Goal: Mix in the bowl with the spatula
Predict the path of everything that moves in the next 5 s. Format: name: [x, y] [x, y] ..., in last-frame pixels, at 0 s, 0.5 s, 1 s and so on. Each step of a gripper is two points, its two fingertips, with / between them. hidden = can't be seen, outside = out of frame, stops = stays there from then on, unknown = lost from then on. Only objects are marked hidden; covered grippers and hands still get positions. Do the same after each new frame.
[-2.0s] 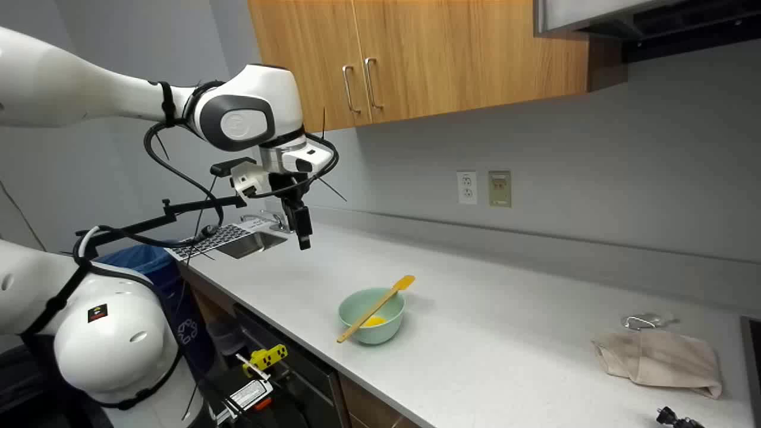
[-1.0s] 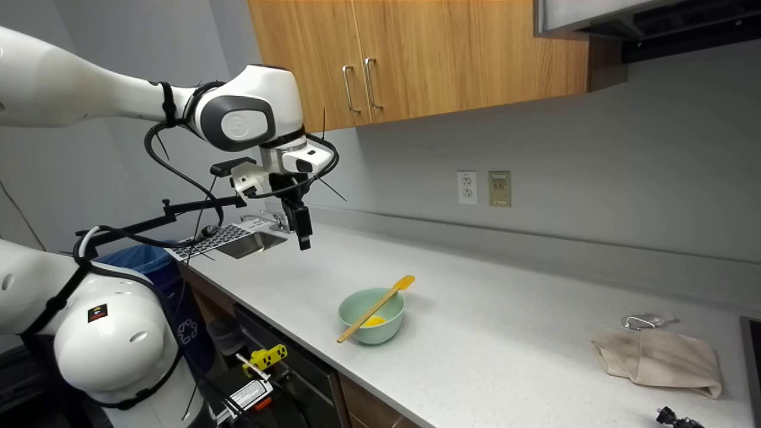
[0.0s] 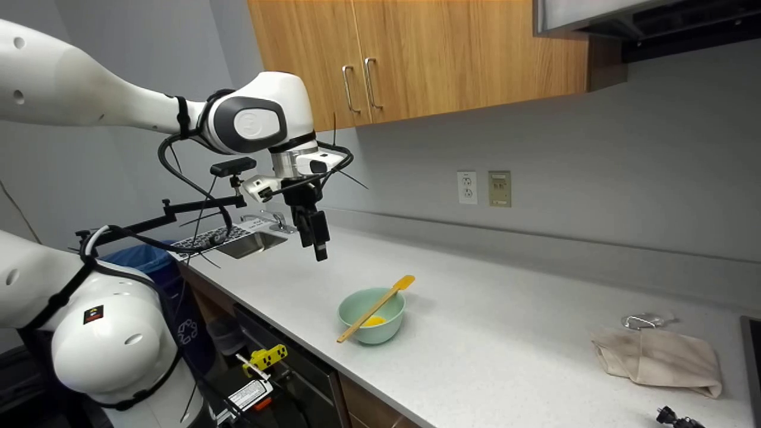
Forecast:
gripper: [323, 259]/[309, 247] [324, 264]/[310, 253] [327, 286]/[306, 277] [334, 287]/[312, 278] [358, 288]/[331, 280] [360, 293]/[334, 285] [365, 298]/[335, 290] [371, 291]/[341, 284] [376, 295]/[345, 288] [380, 309]/[348, 299] [389, 313]/[357, 304]

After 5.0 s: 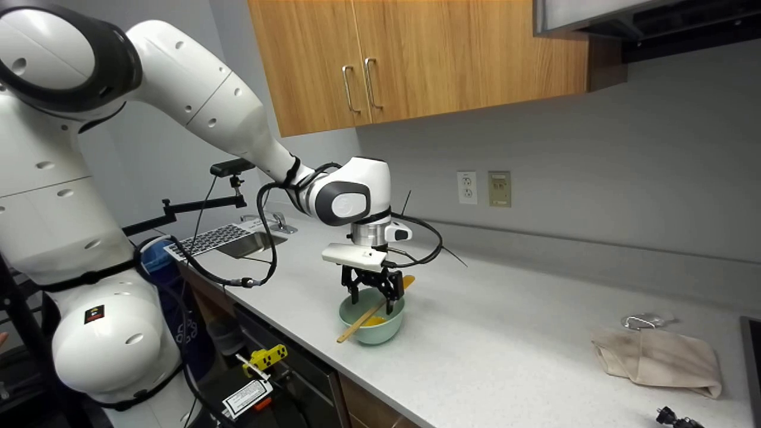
yellow spatula with wooden handle: [378, 307] [378, 307] [376, 306] [374, 304] [370, 295] [366, 287] [361, 286] [355, 308] stops
gripper: [389, 313]/[357, 304] [388, 318]/[365, 312] [384, 324]/[369, 320] [375, 320]/[372, 320] [379, 308]/[377, 308] [375, 297]/[372, 298] [366, 302]/[363, 303] [358, 329]/[354, 329] [353, 335]/[350, 335] [351, 335]/[347, 335] [354, 329]/[351, 329]

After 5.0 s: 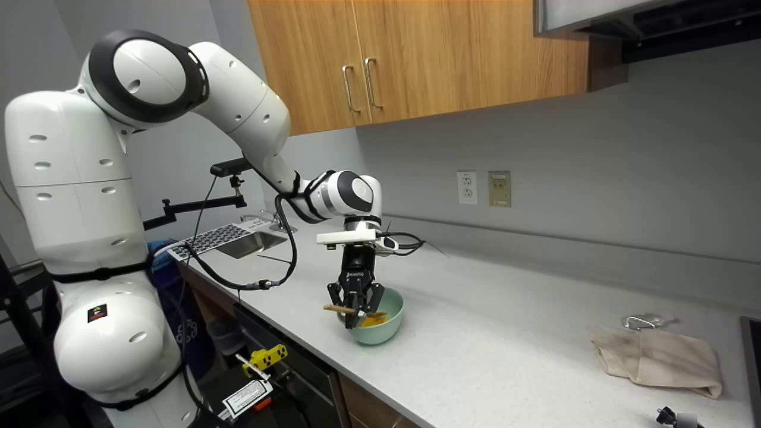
yellow spatula with wooden handle: [354, 313] [347, 304] [346, 304] [344, 313] [354, 313] [356, 308] [347, 305] [343, 309] [350, 303] [354, 293] [352, 300]
gripper: [354, 329]/[351, 329] [345, 322]/[342, 322] [346, 322]/[342, 322] [347, 333]/[344, 333] [355, 330]/[351, 330] [358, 325]/[355, 325] [346, 321]/[342, 321] [342, 327]/[339, 327] [347, 320]/[343, 319] [353, 310]/[349, 310] [350, 318]/[346, 318]

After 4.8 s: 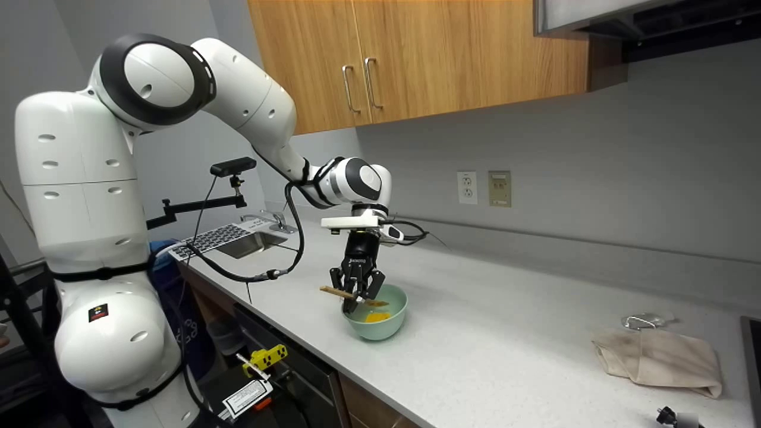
gripper: [352, 314]/[348, 314] [348, 323]/[345, 323] [348, 330]/[345, 330] [354, 328]/[350, 328] [352, 322]/[349, 321] [343, 317]/[339, 317] [352, 322]/[348, 322] [358, 318]/[354, 317] [361, 311]/[358, 310] [358, 306]/[355, 306] [353, 313]/[350, 312]

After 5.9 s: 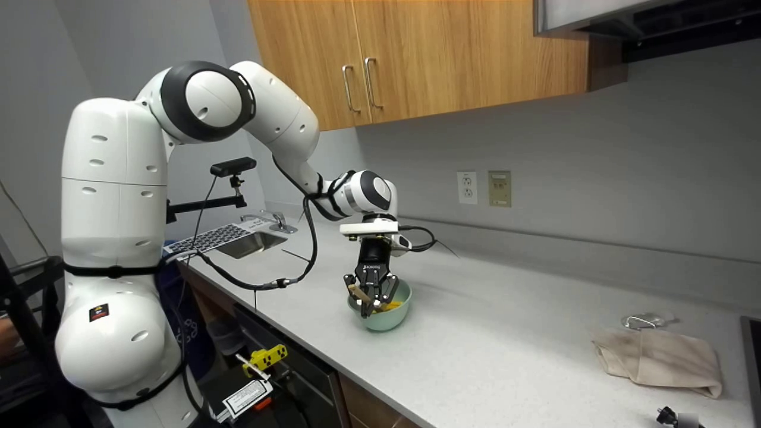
yellow spatula with wooden handle: [371, 301] [368, 294] [364, 287] [356, 293] [361, 298] [366, 298] [365, 293] [364, 287] [366, 291] [372, 298] [373, 296]
gripper: [369, 318]/[366, 318] [369, 306]/[365, 306] [365, 302]/[361, 302] [356, 311]/[352, 311] [362, 318]/[359, 317] [365, 316]/[362, 315] [366, 308]/[363, 308] [365, 300]/[361, 300] [359, 307]/[356, 307] [370, 317]/[366, 316] [375, 314]/[371, 314]

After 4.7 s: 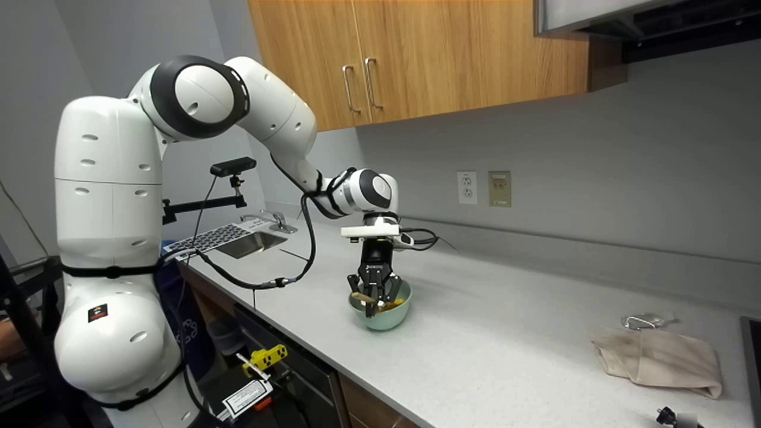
yellow spatula with wooden handle: [375, 302] [372, 291] [369, 280] [363, 283] [364, 292] [367, 307] [371, 313] stops
gripper: [374, 318]/[370, 318] [375, 306]/[371, 306] [371, 295]/[368, 295] [363, 300]/[360, 300] [364, 309]/[361, 309] [368, 315]/[363, 314] [382, 303]/[357, 303] [380, 288]/[345, 290] [365, 270]/[330, 274] [359, 253]/[326, 259] [364, 243]/[333, 250]

